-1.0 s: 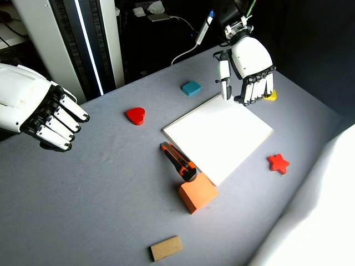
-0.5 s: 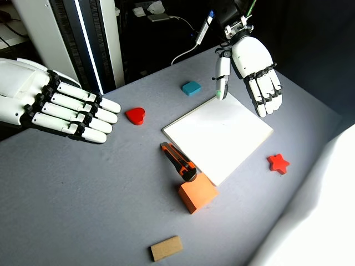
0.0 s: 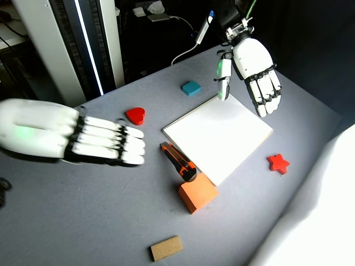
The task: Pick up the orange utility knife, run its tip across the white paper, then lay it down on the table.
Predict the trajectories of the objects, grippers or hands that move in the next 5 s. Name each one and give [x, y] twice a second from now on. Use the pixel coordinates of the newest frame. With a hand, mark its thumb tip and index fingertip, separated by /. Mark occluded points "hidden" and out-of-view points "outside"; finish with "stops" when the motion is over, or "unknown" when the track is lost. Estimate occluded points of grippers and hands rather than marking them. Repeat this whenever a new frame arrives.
orange and black utility knife: [179, 162] [179, 162] [179, 162] [179, 162] [179, 162] [179, 162] [179, 162] [191, 156] [206, 149] [222, 142] [231, 135]
orange cube: [198, 193] [198, 193] [198, 193] [198, 193] [198, 193] [198, 193] [198, 193] [193, 197] [187, 202] [181, 206] [180, 207]
left robot hand: [118, 125]/[143, 135] [136, 139]/[162, 138] [154, 153]/[181, 141] [170, 165]/[197, 144] [175, 168]/[202, 146] [179, 170]/[202, 150] [182, 172]/[197, 157] [193, 169]/[205, 156] [207, 164]/[217, 152] [221, 160]/[228, 149] [233, 153]/[235, 142]
right robot hand: [222, 100]/[262, 116] [225, 101]/[265, 116] [227, 101]/[268, 116] [228, 101]/[270, 116] [227, 101]/[268, 116] [227, 101]/[267, 116] [228, 101]/[269, 116] [228, 101]/[269, 116] [228, 101]/[269, 116] [228, 101]/[269, 116] [232, 103]/[272, 116]

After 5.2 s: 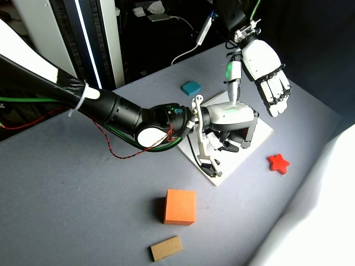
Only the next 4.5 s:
orange and black utility knife: [234, 132] [232, 130] [228, 127] [220, 137] [202, 143] [167, 150] [165, 157] [163, 163] [150, 164] [150, 164]
left robot hand: [237, 150]/[237, 139] [238, 148]/[237, 137] [236, 145]/[233, 135] [228, 154]/[226, 144] [206, 159]/[208, 147] [167, 168]/[173, 150] [160, 171]/[175, 151] [161, 160]/[188, 146] [139, 128]/[161, 135] [105, 96]/[113, 128]
right robot hand: [234, 104]/[274, 116] [239, 104]/[279, 115] [246, 102]/[285, 113] [247, 103]/[287, 113] [244, 103]/[284, 114] [228, 104]/[268, 119] [211, 105]/[250, 124] [205, 105]/[244, 125] [199, 103]/[233, 120] [196, 103]/[221, 113]

